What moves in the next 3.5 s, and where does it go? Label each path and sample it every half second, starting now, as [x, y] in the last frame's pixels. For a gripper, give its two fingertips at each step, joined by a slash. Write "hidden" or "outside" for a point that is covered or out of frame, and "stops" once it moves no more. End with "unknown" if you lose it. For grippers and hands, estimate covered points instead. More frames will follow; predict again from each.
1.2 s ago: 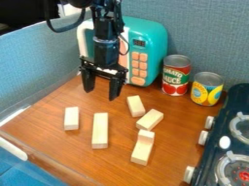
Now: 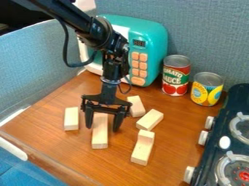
long wooden block: [100, 130] [99, 132] [91, 118] [87, 98] [85, 87] [82, 94] [78, 90] [69, 88]
black robot gripper: [89, 128]/[115, 131] [91, 129]/[111, 132] [84, 115]/[102, 118] [81, 94]/[97, 99] [81, 83]/[94, 89] [77, 89]/[90, 95] [74, 85]/[85, 91] [65, 84]/[75, 89]

